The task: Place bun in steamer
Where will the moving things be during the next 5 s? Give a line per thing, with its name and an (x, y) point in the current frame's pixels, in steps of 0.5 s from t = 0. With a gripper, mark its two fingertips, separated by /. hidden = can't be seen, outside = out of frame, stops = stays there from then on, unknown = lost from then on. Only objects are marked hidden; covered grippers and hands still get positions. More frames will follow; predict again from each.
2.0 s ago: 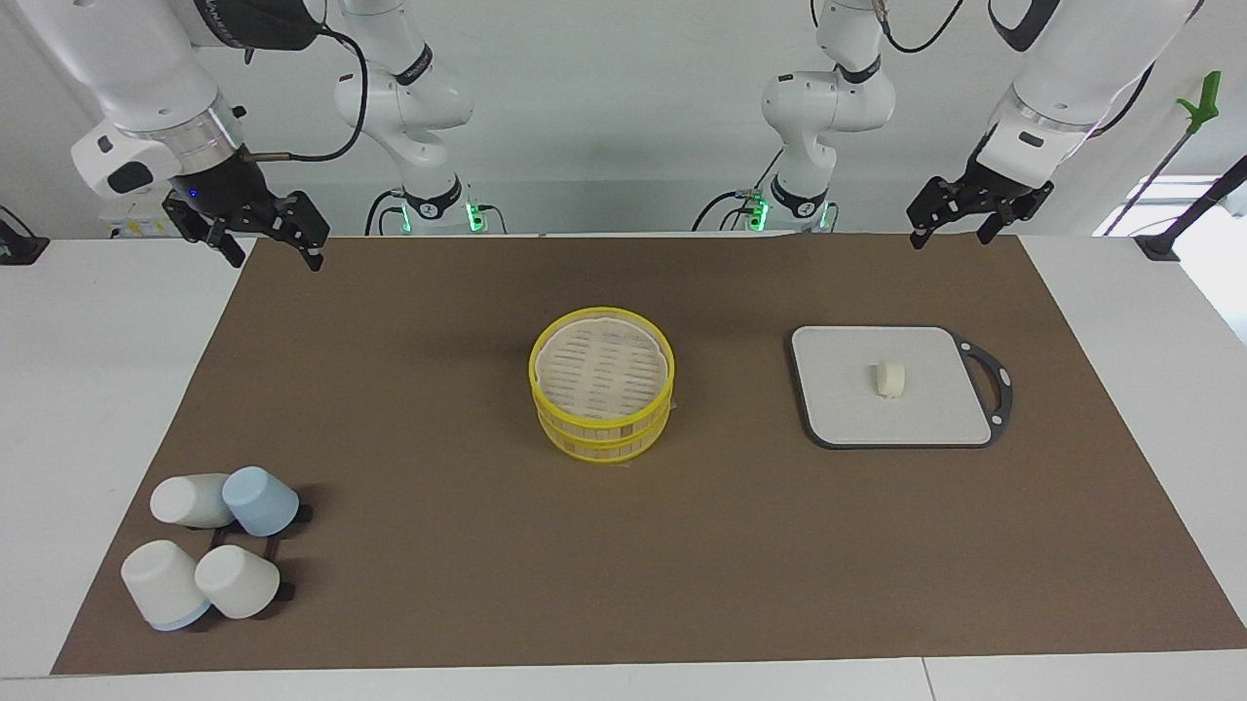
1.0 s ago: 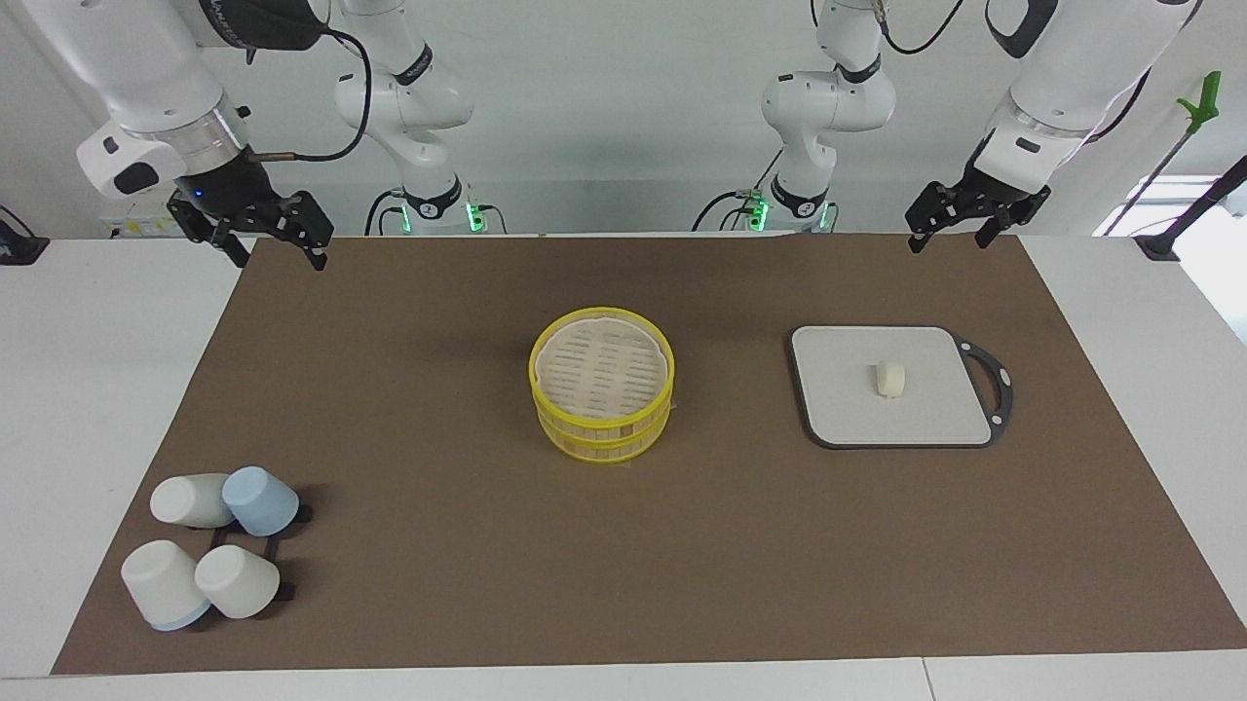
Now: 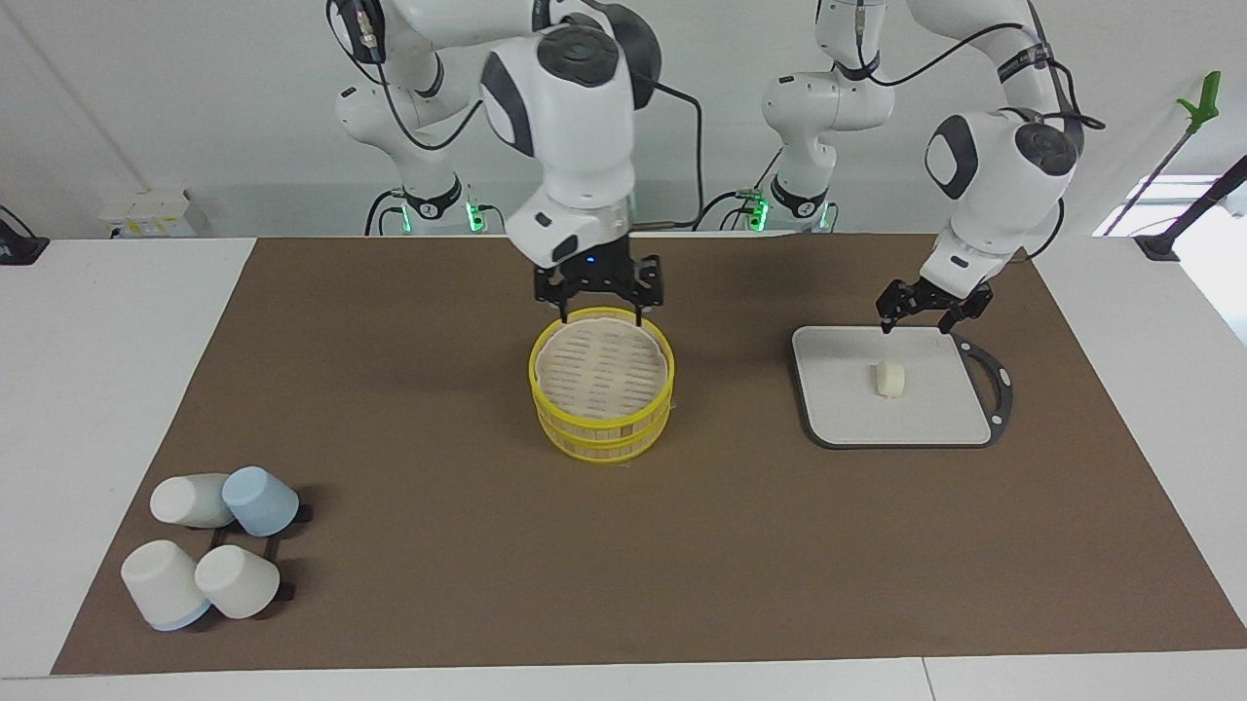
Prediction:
yellow-rimmed steamer lid: (602, 368) (602, 368) (602, 368) (602, 368) (602, 368) (595, 367) (498, 359) (323, 390) (301, 396) (328, 394) (375, 387)
small white bun: (890, 380) (890, 380) (892, 381) (906, 370) (929, 311) (929, 296) (902, 300) (715, 332) (622, 370) (616, 385) (613, 384)
robot's left gripper: (883, 343)/(935, 343) (866, 376)/(915, 379) (879, 381)/(897, 382) (891, 374)/(910, 375) (916, 305)/(938, 304) (917, 291)/(939, 290) (907, 293)/(929, 291) (695, 337)/(715, 331) (600, 382)/(618, 377) (597, 394)/(631, 384) (680, 361)/(730, 341)
robot's right gripper: (605, 328)/(671, 331) (648, 367)/(706, 369) (640, 363)/(690, 365) (647, 366)/(683, 367) (647, 367)/(678, 368) (666, 367)/(672, 367) (574, 355)/(581, 354) (411, 369)/(418, 368) (392, 370)/(399, 368) (396, 371)/(402, 370) (425, 375)/(432, 374)

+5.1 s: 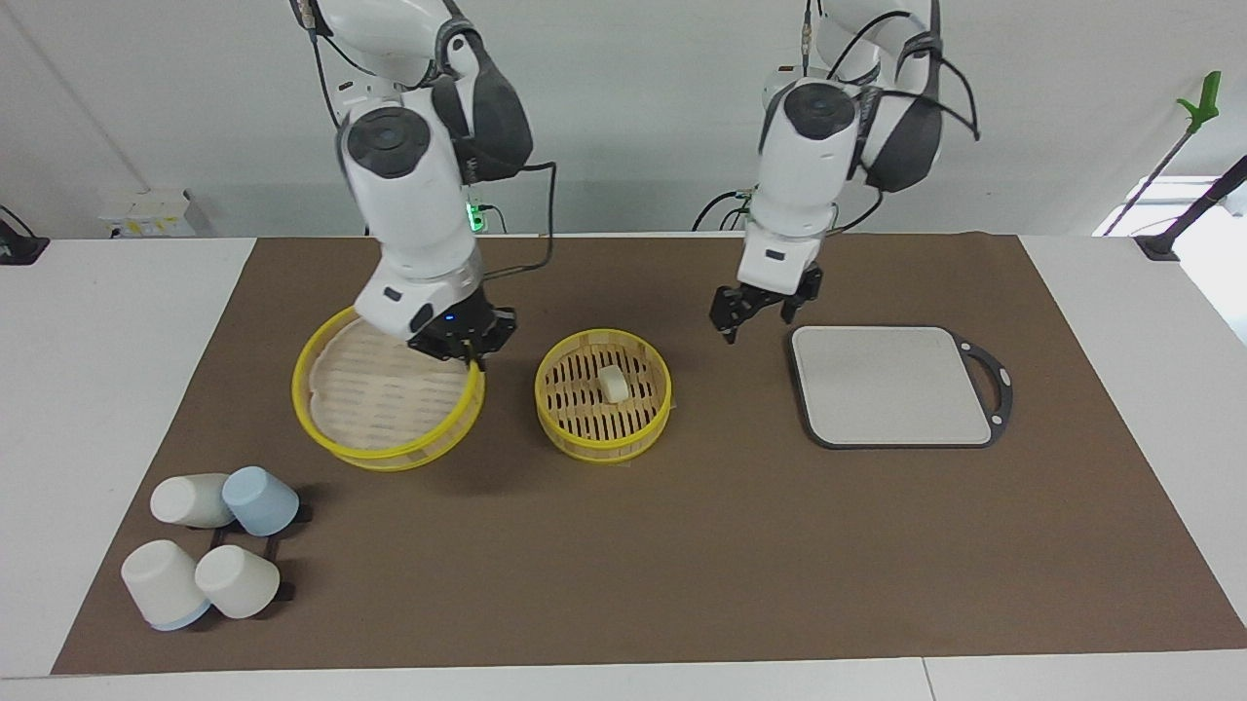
yellow-rimmed steamer lid: (388, 386) (589, 361) (592, 372) (597, 369) stops
robot's left gripper: (733, 341)/(786, 322) (896, 294)/(953, 281) (911, 267)/(972, 258) (910, 252)/(971, 245) (910, 261)/(971, 254) (915, 259)/(978, 252) stops
robot's right gripper: (473, 368)/(479, 367) (664, 364)/(670, 364) (662, 377)/(668, 377) (667, 371)/(672, 371) (670, 372)/(675, 371) (667, 371)/(676, 371) (643, 367)/(692, 366) (475, 357)/(543, 361) (312, 278)/(383, 283) (265, 259)/(338, 258) (272, 258)/(345, 257)

